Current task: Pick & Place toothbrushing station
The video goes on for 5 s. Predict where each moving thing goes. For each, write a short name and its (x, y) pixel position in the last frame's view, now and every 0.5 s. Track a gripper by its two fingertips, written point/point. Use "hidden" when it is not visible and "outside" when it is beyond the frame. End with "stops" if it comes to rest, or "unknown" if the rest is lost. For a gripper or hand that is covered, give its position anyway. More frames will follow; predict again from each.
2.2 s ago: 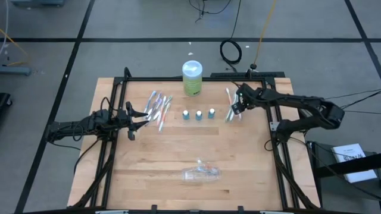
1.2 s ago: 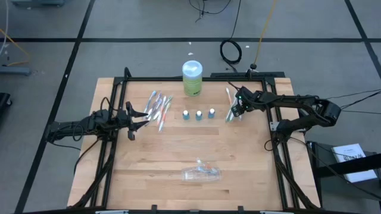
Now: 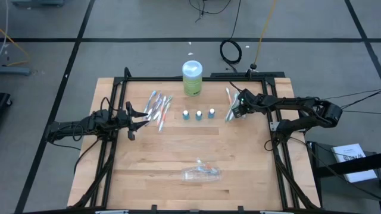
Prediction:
green and white toothbrush: (240, 106) (245, 108) (245, 99) (235, 99) (219, 118) (203, 141) (195, 157) (190, 162) (184, 166) (188, 175) (193, 166)
green and white toothbrush: (235, 108) (235, 109) (232, 110) (227, 114) stops
teal and white toothbrush: (231, 109) (231, 109) (226, 112) (223, 113) stops
blue and white toothbrush: (206, 171) (206, 171) (206, 171) (206, 171) (206, 171) (206, 171) (206, 174) (206, 177) (207, 178) (209, 180) (208, 177)
robot's right gripper: (242, 113)/(245, 111) (245, 112)/(245, 112) (245, 104)/(245, 104) (238, 102)/(239, 101) (222, 123)/(222, 123) (202, 145)/(202, 145) (195, 162)/(194, 162) (193, 165)/(193, 164) (185, 168)/(185, 167) (193, 180)/(193, 179) (204, 164)/(204, 163)

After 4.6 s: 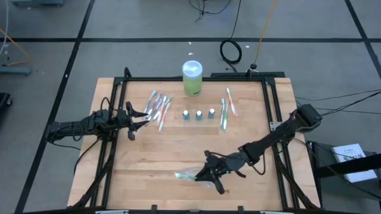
green and white toothbrush: (189, 177) (195, 164) (200, 153) (205, 155) (209, 157) (209, 159) (208, 160) (207, 161) (206, 161) (206, 159) (206, 157)
blue and white toothbrush: (209, 181) (208, 176) (208, 172) stops
robot's right gripper: (195, 180)/(195, 179) (205, 161)/(205, 160) (203, 154)/(203, 153) (202, 149)/(202, 148) (211, 155)/(212, 154) (209, 160)/(209, 160) (208, 162)/(208, 161) (208, 164)/(208, 163) (208, 163)/(208, 162) (208, 165)/(209, 160) (211, 169)/(212, 162)

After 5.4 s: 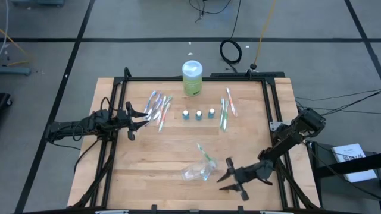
blue and white toothbrush: (208, 171) (207, 171) (205, 169) (204, 165) (204, 164) (204, 164) (204, 164) (204, 165) (204, 170) (204, 174) (204, 174)
robot's right gripper: (219, 189)/(216, 183) (203, 193)/(203, 193) (195, 183)/(195, 183) (193, 178)/(193, 178) (205, 167)/(205, 167) (216, 138)/(216, 138) (211, 143)/(211, 143) (208, 151)/(208, 151) (210, 159)/(210, 159) (211, 159)/(211, 159) (220, 122)/(221, 120)

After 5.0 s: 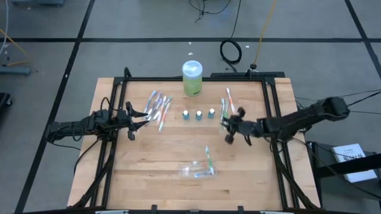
orange and white toothbrush: (232, 102) (232, 102) (232, 102) (229, 103) (232, 100) (230, 108) (226, 119) (228, 135) (227, 155) (210, 167) (203, 167)
robot's right gripper: (220, 122)/(221, 120) (228, 108)/(233, 104) (228, 108)/(232, 104) (231, 107)/(233, 106) (233, 103)/(234, 103) (235, 103)/(235, 103) (232, 123)/(232, 123) (230, 140)/(230, 140) (230, 158)/(229, 158) (212, 169)/(212, 169) (205, 169)/(205, 169)

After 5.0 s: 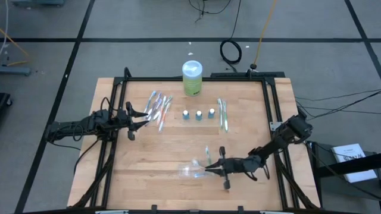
robot's right gripper: (205, 169)/(205, 169) (205, 171)/(204, 170) (205, 174)/(205, 170) (205, 170)/(205, 165) (190, 164)/(190, 164) (188, 168)/(188, 168) (192, 172)/(192, 172) (187, 158)/(187, 158) (190, 163)/(190, 163) (188, 166)/(188, 166) (195, 169)/(195, 169)

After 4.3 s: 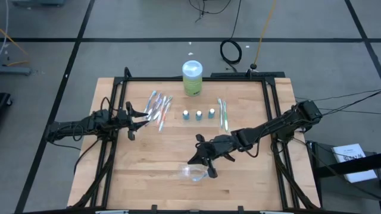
green and white toothbrush: (225, 116) (225, 116) (225, 116) (225, 116) (225, 116) (225, 116) (226, 116) (229, 115) (230, 115) (221, 122) (226, 149)
robot's right gripper: (188, 164)/(188, 164) (191, 167)/(191, 167) (195, 170)/(195, 170) (217, 134)/(217, 134) (222, 119)/(226, 114) (223, 116)/(228, 111) (228, 117)/(232, 114) (231, 118)/(232, 118) (229, 112)/(230, 112) (222, 125)/(222, 125) (222, 149)/(222, 148)

